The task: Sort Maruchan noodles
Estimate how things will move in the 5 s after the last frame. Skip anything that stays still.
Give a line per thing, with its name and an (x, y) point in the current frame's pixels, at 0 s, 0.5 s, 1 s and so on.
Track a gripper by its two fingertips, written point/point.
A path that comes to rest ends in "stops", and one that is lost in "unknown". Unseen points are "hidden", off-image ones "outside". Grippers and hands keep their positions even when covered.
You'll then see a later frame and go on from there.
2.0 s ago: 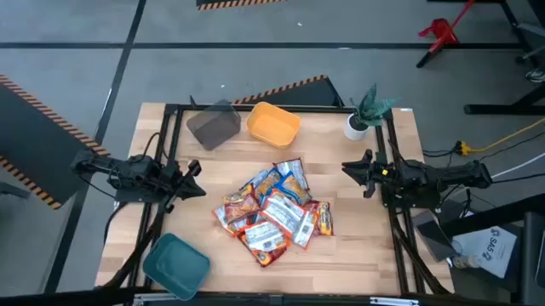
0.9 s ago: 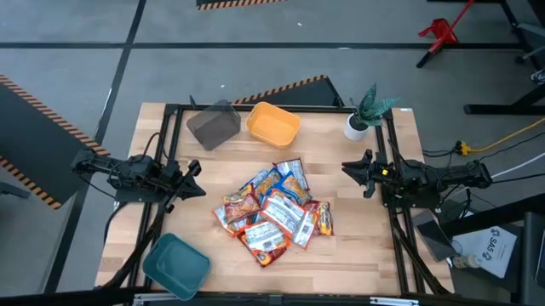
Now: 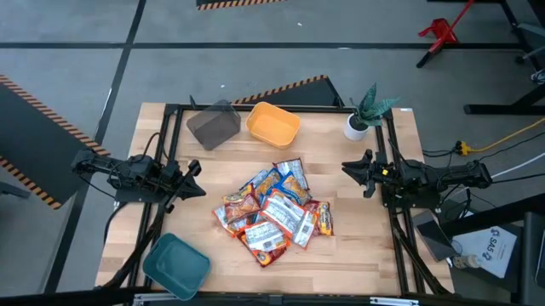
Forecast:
robot's left gripper: (206, 194)/(206, 194) (206, 194)/(206, 194) (207, 190)/(207, 190) (201, 163)/(201, 163) (195, 145)/(195, 145) (183, 129)/(182, 131) (238, 165)/(238, 171) (266, 180)/(266, 189) (271, 198)/(272, 205) (270, 207)/(273, 213) (268, 203)/(273, 208)
robot's right gripper: (342, 169)/(342, 165) (342, 168)/(342, 164) (343, 167)/(342, 164) (343, 165)/(343, 163) (343, 165)/(343, 162) (344, 163)/(343, 160) (344, 160)/(344, 156) (343, 163)/(344, 156) (343, 165)/(343, 159) (338, 179)/(337, 166) (316, 205)/(313, 193)

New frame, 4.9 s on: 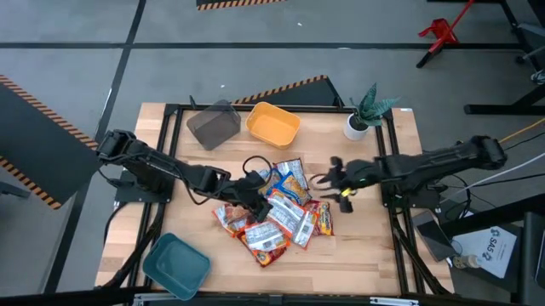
robot's left gripper: (268, 202)/(273, 207) (262, 203)/(268, 208) (269, 212)/(274, 216) (274, 208)/(280, 212) (273, 211)/(279, 215) (274, 211)/(280, 214) (278, 213)/(283, 217) (280, 207)/(285, 211) (283, 209)/(288, 214) (275, 210)/(284, 216) (276, 214)/(287, 218)
robot's right gripper: (319, 200)/(317, 187) (311, 207)/(308, 194) (311, 211)/(308, 198) (310, 221)/(306, 208) (306, 224)/(301, 211) (301, 224)/(296, 213) (300, 221)/(296, 210) (296, 223)/(292, 211) stops

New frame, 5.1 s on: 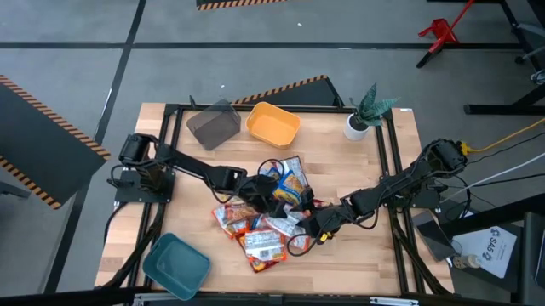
orange noodle packet with white label: (284, 219) (286, 218) (289, 215) (291, 209) (292, 197) (282, 196) (243, 227) (202, 259) (190, 264) (182, 268) (181, 270)
orange noodle packet with white label: (297, 229) (297, 229) (298, 227) (301, 221) (304, 218) stops
robot's left gripper: (277, 212)/(287, 216) (282, 208)/(289, 210) (284, 206)/(288, 206) (288, 199)/(288, 199) (291, 192)/(291, 192) (287, 181)/(287, 181) (241, 214)/(241, 214) (190, 259)/(190, 259) (179, 264)/(179, 264) (187, 264)/(187, 264) (185, 267)/(185, 267)
robot's right gripper: (294, 222)/(290, 210) (293, 221)/(290, 209) (293, 219)/(290, 207) (300, 211)/(298, 199) (306, 208)/(306, 195) (310, 209)/(311, 197) stops

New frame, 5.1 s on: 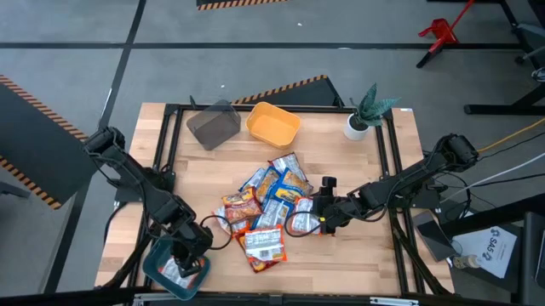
robot's left gripper: (184, 268)/(184, 268) (181, 264)/(181, 264) (186, 271)/(186, 271) (187, 273)/(187, 273) (188, 275)/(188, 275) (187, 272)/(188, 277) (192, 266)/(194, 272) (197, 263)/(199, 269) (193, 256)/(195, 263) (188, 261)/(191, 268) (196, 254)/(198, 260)

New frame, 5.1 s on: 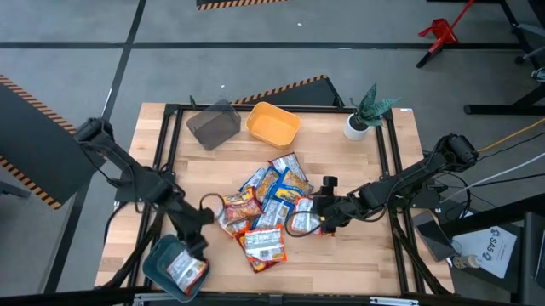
robot's left gripper: (199, 249)/(203, 255) (238, 220)/(243, 222) (258, 228)/(262, 229) (249, 244)/(253, 246) (245, 244)/(249, 247) (246, 248)/(251, 254) (242, 245)/(249, 251) (242, 239)/(253, 246) (247, 240)/(257, 246) (250, 241)/(259, 246) (252, 242)/(261, 248)
robot's right gripper: (310, 209)/(311, 196) (305, 215)/(309, 204) (310, 223)/(314, 213) (290, 237)/(295, 230) (280, 244)/(286, 237) (280, 244)/(286, 237) (280, 244)/(286, 237) (279, 241)/(285, 234) (279, 237)/(285, 230) (274, 241)/(280, 235) (266, 241)/(271, 234)

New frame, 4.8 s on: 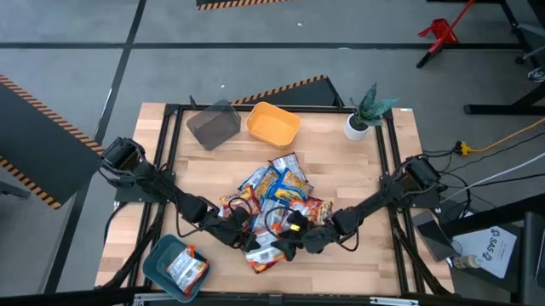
orange noodle packet with white label: (263, 243) (260, 240) (259, 238) (259, 238) (260, 239) (259, 241) (230, 253) (194, 268) (180, 275) (165, 274) (158, 263)
robot's left gripper: (251, 241)/(261, 246) (252, 243)/(261, 249) (255, 241)/(262, 246) (256, 239)/(260, 242) (257, 242)/(258, 243) (256, 248)/(256, 248) (237, 261)/(237, 261) (182, 278)/(182, 278) (168, 281)/(167, 281) (147, 280)/(147, 280) (151, 264)/(151, 264)
robot's right gripper: (270, 243)/(276, 236) (261, 235)/(266, 228) (260, 234)/(264, 227) (258, 234)/(262, 226) (258, 235)/(262, 227) (265, 235)/(268, 227) (280, 215)/(283, 205) (281, 214)/(284, 203) (280, 210)/(284, 200) stops

